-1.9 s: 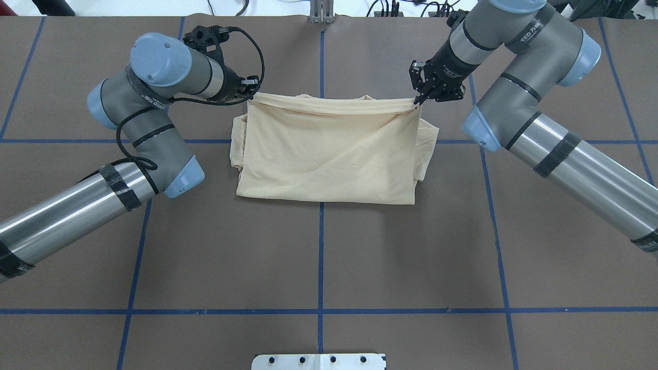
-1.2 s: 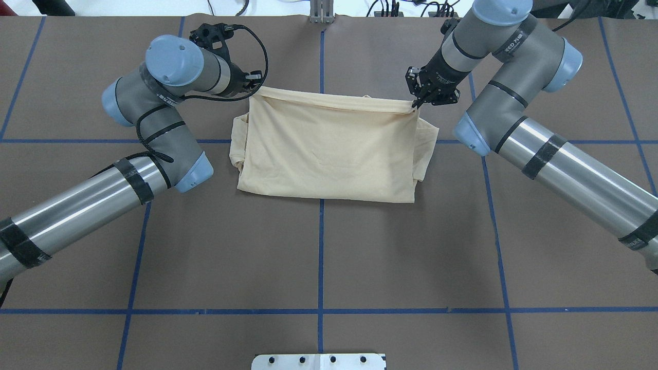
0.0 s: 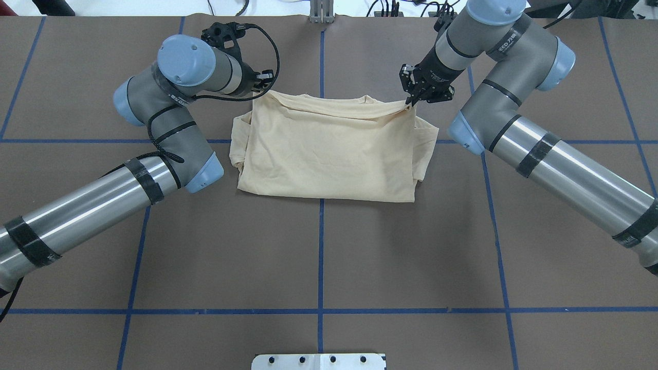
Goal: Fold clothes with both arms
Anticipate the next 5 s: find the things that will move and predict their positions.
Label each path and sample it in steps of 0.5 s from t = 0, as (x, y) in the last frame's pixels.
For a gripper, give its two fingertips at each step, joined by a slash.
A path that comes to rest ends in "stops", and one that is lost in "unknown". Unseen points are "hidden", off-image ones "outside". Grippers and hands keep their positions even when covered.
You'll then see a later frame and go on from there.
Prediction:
robot's left gripper: (260, 88)/(265, 87) (246, 90)/(274, 84) (246, 85)/(278, 78) (240, 84)/(274, 76) (237, 85)/(272, 77) (235, 89)/(270, 81) (233, 91)/(268, 83) stops
robot's right gripper: (408, 103)/(409, 103) (398, 94)/(422, 105) (392, 93)/(424, 109) (386, 133)/(418, 150) (380, 174)/(413, 189) (384, 179)/(416, 194) (386, 182)/(418, 197) (385, 185)/(410, 196) (395, 194)/(395, 194) (394, 202)/(394, 202) (397, 213)/(398, 214)

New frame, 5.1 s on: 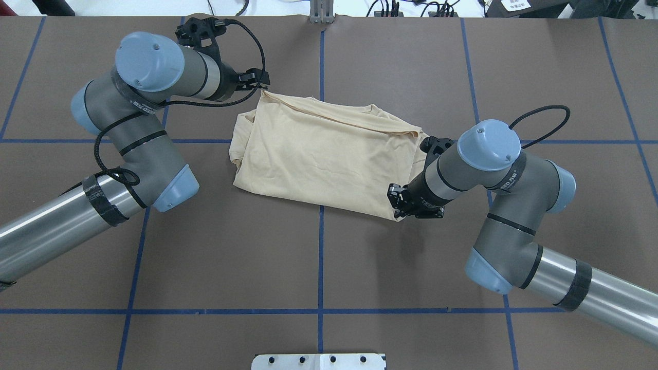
cream T-shirt: (328, 156) (330, 170) (334, 196) (335, 214) (336, 232) (336, 238) stops
robot's left gripper: (230, 92)/(264, 85) (230, 92)/(265, 85) (230, 92)/(264, 85) (228, 92)/(263, 85) (223, 95)/(258, 88) (220, 100)/(255, 92) (221, 140)/(255, 133) (232, 178)/(266, 172) (232, 184)/(263, 180) (232, 187)/(261, 183) (235, 187)/(259, 184)
robot's right gripper: (397, 215)/(397, 215) (386, 242)/(387, 243) (366, 286)/(367, 286) (340, 325)/(341, 325) (331, 333)/(344, 338) (335, 255)/(371, 276) (371, 164)/(406, 187) (389, 132)/(423, 155) stops

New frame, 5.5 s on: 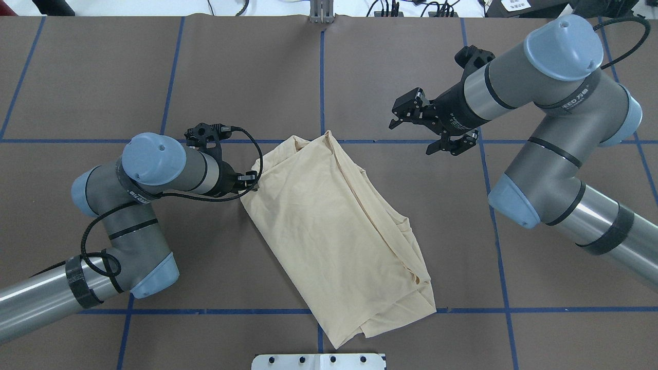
cream T-shirt: (336, 238) (336, 238) (337, 238) (339, 236) (330, 225) (320, 210) (312, 198) (307, 190) stops
robot's left gripper: (239, 189)/(256, 187) (242, 189)/(255, 187) (249, 188)/(250, 187) (253, 179)/(254, 179) (257, 147)/(258, 147) (254, 118)/(255, 118) (262, 103)/(262, 103) (262, 98)/(263, 98) (233, 83)/(261, 76) (196, 85)/(230, 82) (173, 96)/(206, 96)
robot's right gripper: (392, 127)/(426, 150) (392, 126)/(426, 149) (393, 126)/(427, 150) (395, 127)/(429, 150) (397, 127)/(431, 150) (399, 128)/(433, 151) (401, 128)/(434, 152) (400, 128)/(434, 152) (400, 132)/(435, 151) (377, 164)/(414, 172) (348, 196)/(388, 195)

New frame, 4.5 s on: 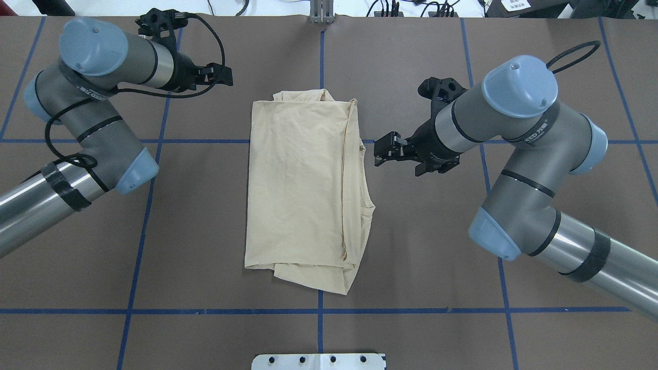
robot's left gripper: (197, 85)/(231, 81) (173, 95)/(207, 95) (167, 99)/(201, 101) stops
robot's right gripper: (378, 162)/(415, 171) (349, 195)/(389, 194) (329, 220)/(368, 215) (333, 235)/(371, 228) (345, 241)/(382, 234) (350, 244)/(387, 236) (371, 249)/(408, 239) (374, 243)/(412, 233) (361, 232)/(398, 220) (353, 214)/(389, 202) (349, 204)/(384, 192)

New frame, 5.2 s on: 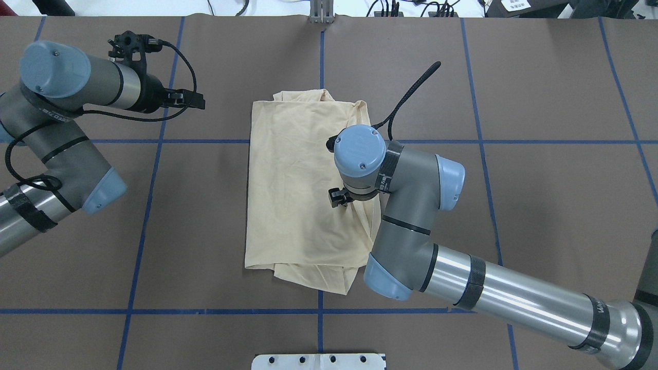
robot's right gripper: (347, 202)/(381, 190) (350, 200)/(385, 188) (357, 193)/(392, 182) (367, 188)/(402, 177) (378, 183)/(413, 173) (372, 164)/(408, 154) (350, 147)/(385, 137) (351, 149)/(385, 140) (359, 152)/(393, 143) (377, 140)/(411, 133) (374, 132)/(409, 125)

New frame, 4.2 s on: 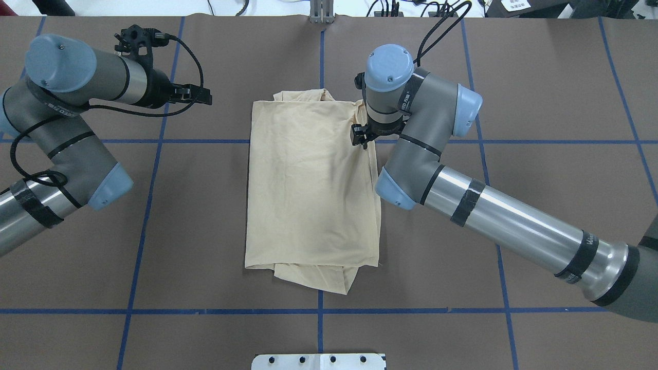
robot's left gripper: (177, 99)/(210, 100) (177, 99)/(210, 100) (185, 106)/(217, 105) (220, 153)/(252, 142) (239, 219)/(272, 203) (242, 248)/(275, 232) (244, 260)/(276, 246) (243, 263)/(275, 249) (244, 267)/(276, 253) (246, 268)/(275, 256) (250, 268)/(273, 259)
robot's right gripper: (365, 147)/(399, 139) (379, 138)/(414, 131) (374, 133)/(410, 128) (372, 150)/(411, 152) (358, 169)/(398, 180) (356, 175)/(397, 187) stops

